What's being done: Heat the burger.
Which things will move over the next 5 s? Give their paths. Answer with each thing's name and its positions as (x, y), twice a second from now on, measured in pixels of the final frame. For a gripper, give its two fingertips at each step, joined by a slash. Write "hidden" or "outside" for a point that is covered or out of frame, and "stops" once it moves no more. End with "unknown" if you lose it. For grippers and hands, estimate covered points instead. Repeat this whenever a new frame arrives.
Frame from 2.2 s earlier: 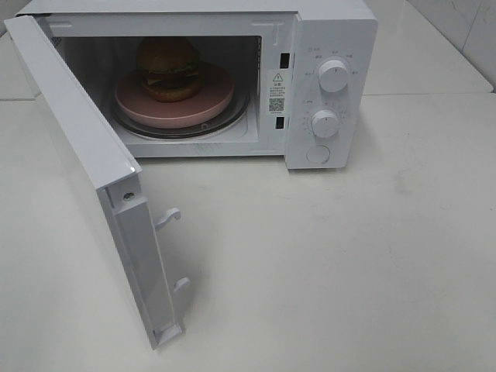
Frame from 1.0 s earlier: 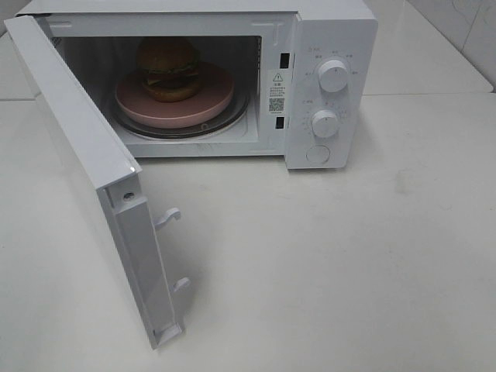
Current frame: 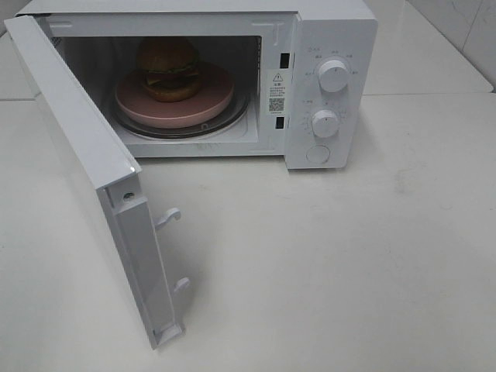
white microwave door: (88, 168) (88, 168) (88, 168) (88, 168) (88, 168) (88, 168) (93, 167) (135, 144) (158, 122) (164, 106) (165, 98)
left gripper: outside outside outside outside outside outside (48, 121)/(51, 125) (97, 115)/(100, 119) (140, 96)/(144, 100) (171, 82)/(176, 86) (199, 78)/(204, 81)

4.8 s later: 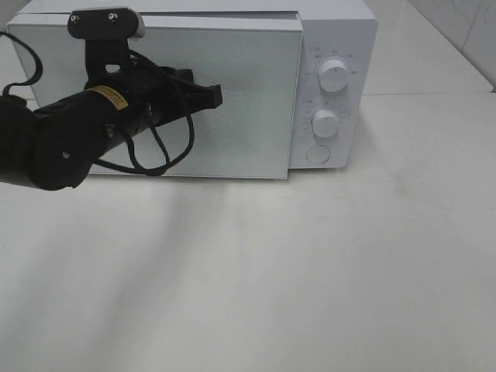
left gripper: (187, 76)/(191, 79) (219, 81)/(223, 84) (227, 81)/(232, 84) (226, 103)/(232, 106) (205, 166)/(213, 169) (159, 214)/(168, 216) outside outside outside outside outside

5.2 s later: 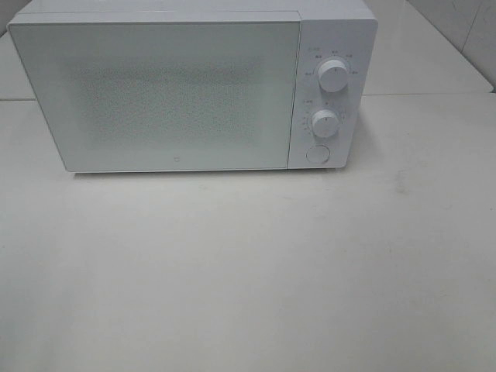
right gripper: outside outside outside outside outside outside outside outside outside (486, 65)/(494, 64) (461, 83)/(488, 83)

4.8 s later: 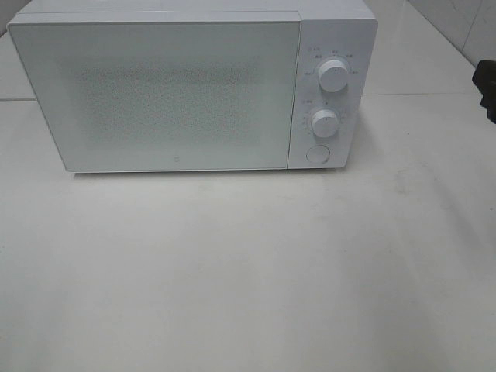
right gripper: (477, 70)/(494, 68) (435, 102)/(476, 105) (393, 134)/(457, 141) (334, 143)/(405, 145) (322, 140)/(392, 142) (328, 122)/(394, 124) (299, 128)/(360, 129) (295, 119)/(355, 120) (293, 117)/(353, 118) (304, 120)/(344, 120) (314, 118)/(336, 125)

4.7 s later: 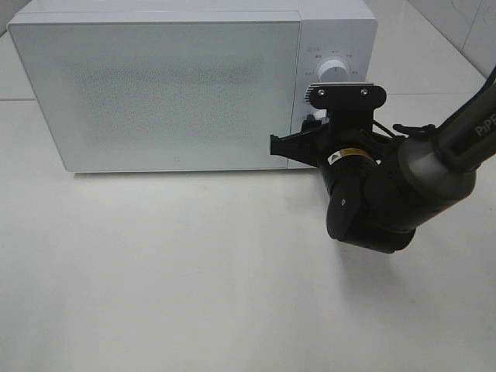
right gripper: (311, 121)/(339, 122) (316, 116)/(334, 127) (320, 112)/(329, 133) (325, 110)/(324, 136) (329, 110)/(320, 135) (332, 109)/(317, 137) (333, 105)/(316, 142) (322, 96)/(310, 142) (302, 104)/(312, 148) (292, 154)/(335, 170) (333, 179)/(384, 181)

